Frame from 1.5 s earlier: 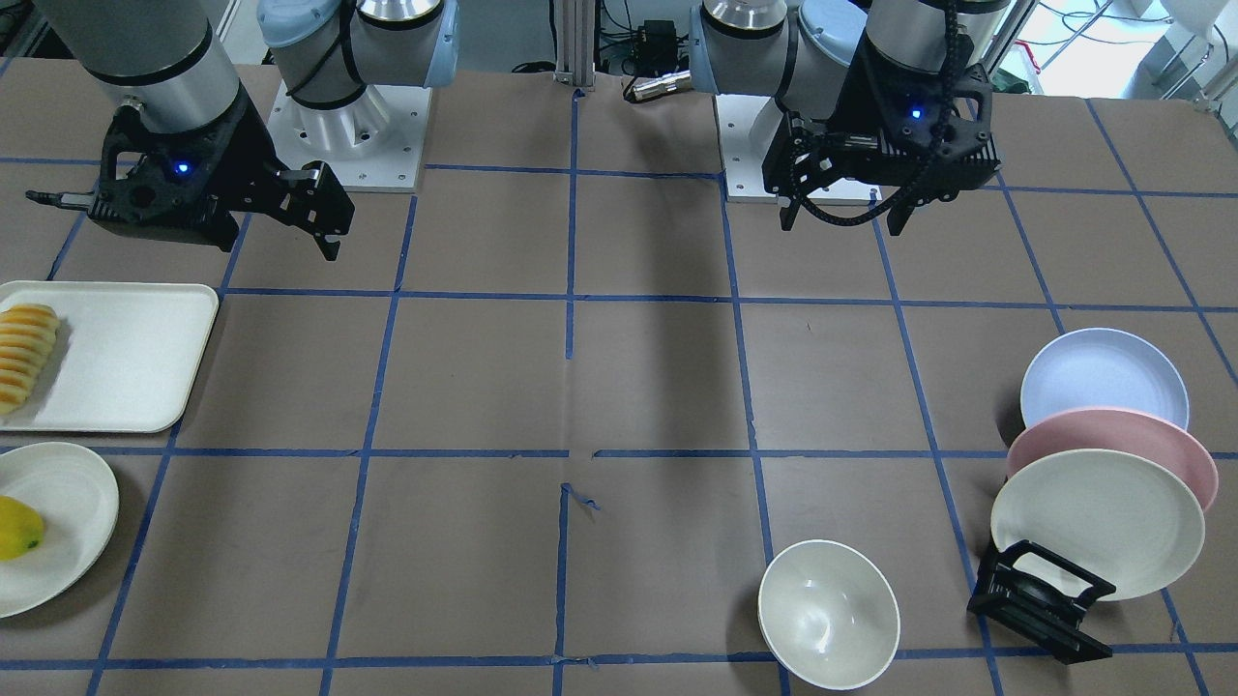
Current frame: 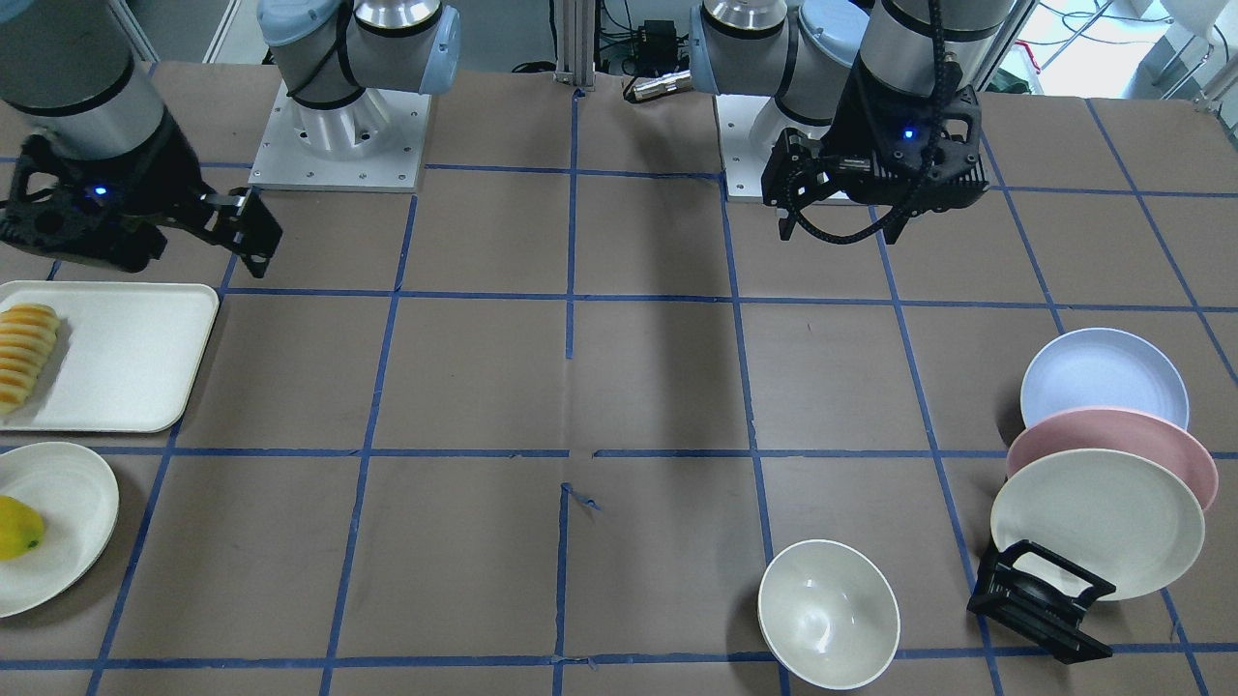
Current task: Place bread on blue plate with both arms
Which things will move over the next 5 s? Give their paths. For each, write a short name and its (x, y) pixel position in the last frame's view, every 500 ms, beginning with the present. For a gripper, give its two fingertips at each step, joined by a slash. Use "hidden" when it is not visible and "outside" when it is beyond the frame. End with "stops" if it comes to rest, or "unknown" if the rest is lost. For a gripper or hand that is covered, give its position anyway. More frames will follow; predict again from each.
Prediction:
ridged yellow bread: (19, 356) (19, 356) (19, 356) (19, 356) (19, 356) (22, 355) (18, 339) (9, 319) (20, 304) (89, 306) (158, 308)
robot's left gripper: (882, 238)/(787, 234) (894, 246)/(800, 244) (1075, 271)/(992, 297) (1193, 277)/(1144, 323) (1201, 312)/(1167, 361) (1168, 329)/(1141, 375) (1155, 332)/(1134, 370) (1147, 335)/(1133, 361) (1144, 340)/(1136, 359) (1144, 345)/(1139, 355) (1138, 347)/(1138, 347)
robot's right gripper: (263, 269)/(169, 251) (111, 291)/(20, 274) (33, 316)/outside (2, 347)/outside (21, 364)/outside (43, 363)/outside (17, 362)/(0, 363) outside outside (57, 322)/(47, 321) (160, 326)/(150, 324)

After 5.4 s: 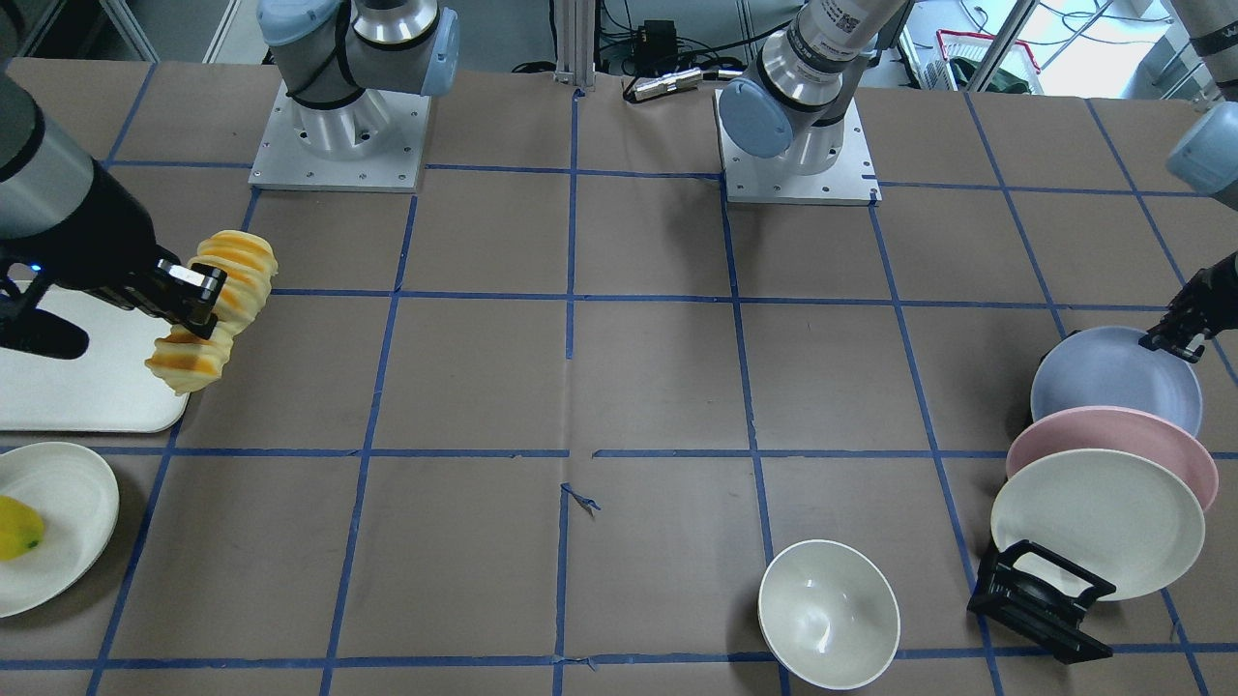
ridged yellow bread: (213, 309) (271, 318) (325, 327) (330, 330) (335, 333) (341, 337) (349, 344) (408, 359) (470, 378) (532, 398) (555, 406)
blue plate: (1116, 383) (1085, 330) (1046, 283) (892, 322) (739, 362) (588, 400) (567, 407) stops
robot's left gripper: (1157, 339)/(1157, 339) (1190, 274)/(1190, 274) (1101, 227)/(1101, 227) (894, 308)/(894, 308) (713, 373)/(713, 373) (654, 385)/(654, 385) (642, 390)/(629, 391) (738, 407)/(671, 410) (881, 345)/(795, 348) (933, 294)/(836, 300) (888, 288)/(792, 286)
robot's right gripper: (232, 330)/(222, 328) (296, 336)/(286, 334) (325, 342)/(316, 340) (335, 346)/(325, 344) (342, 347)/(333, 345) (342, 352)/(333, 350) (350, 356)/(340, 354) (402, 368)/(393, 367) (488, 396)/(479, 395) (563, 409)/(555, 409) (564, 412)/(557, 412)

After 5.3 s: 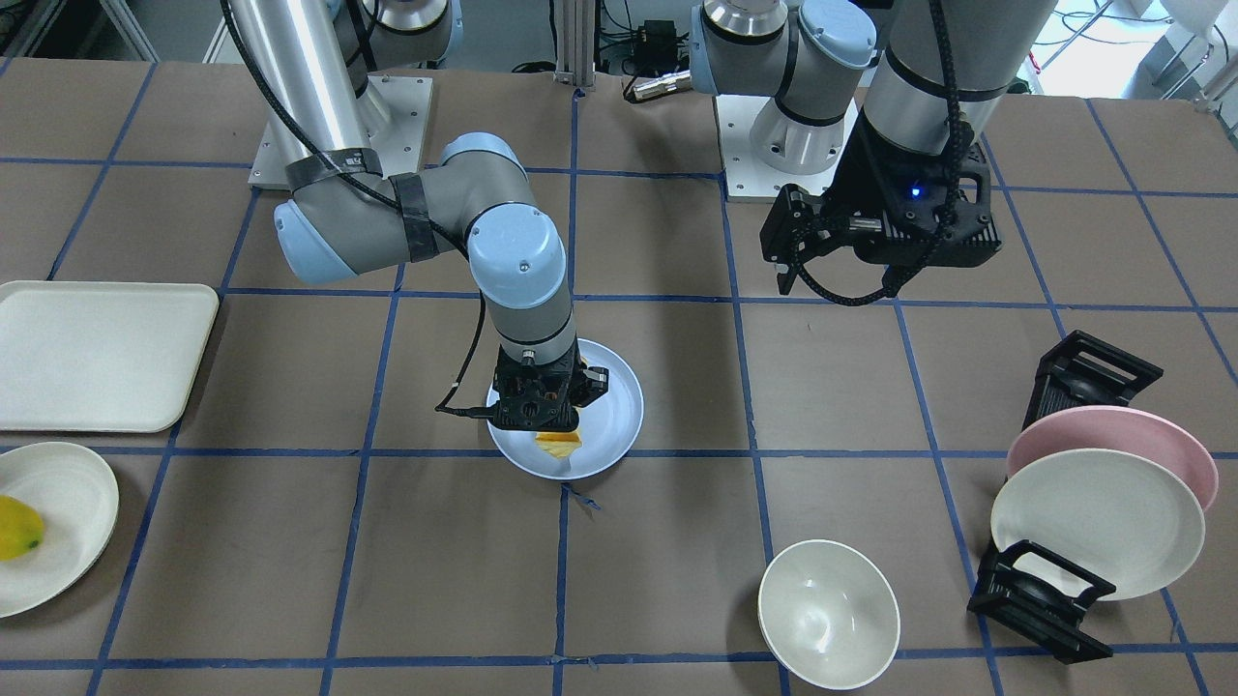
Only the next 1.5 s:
robot's left gripper: (883, 290)/(787, 288) (910, 284)/(811, 285) stops
robot's right gripper: (564, 410)/(556, 410) (591, 413)/(533, 411) (579, 409)/(506, 406) (463, 354)/(378, 343)

